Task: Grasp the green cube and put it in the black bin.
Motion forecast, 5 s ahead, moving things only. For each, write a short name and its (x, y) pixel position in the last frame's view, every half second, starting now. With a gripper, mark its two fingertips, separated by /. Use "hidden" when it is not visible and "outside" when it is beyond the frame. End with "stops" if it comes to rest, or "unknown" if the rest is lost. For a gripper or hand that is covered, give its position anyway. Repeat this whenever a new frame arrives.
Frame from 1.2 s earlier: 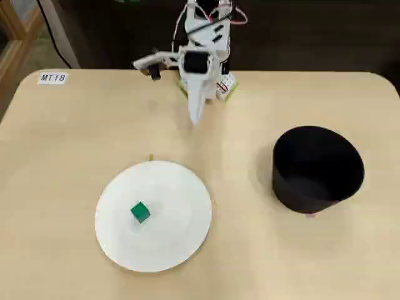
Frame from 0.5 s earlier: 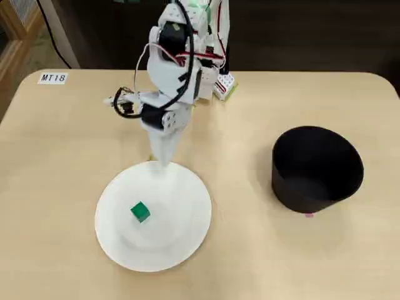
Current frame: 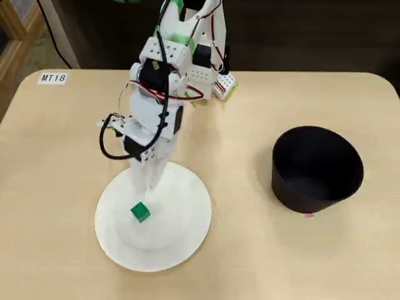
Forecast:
green cube: (141, 212) (141, 212) (141, 212) (138, 217) (138, 207) (161, 172) (244, 142) (309, 131) (309, 164) (301, 188) (304, 189)
white robot gripper: (140, 192)/(151, 189) (125, 205)/(147, 199) (124, 207)/(147, 204) (129, 217)/(145, 209) (130, 206)/(145, 198) (155, 169)/(168, 164) (241, 138)/(249, 136) (305, 126)/(313, 126) (313, 130)/(325, 132) (271, 135)/(280, 137) (205, 138)/(208, 138)

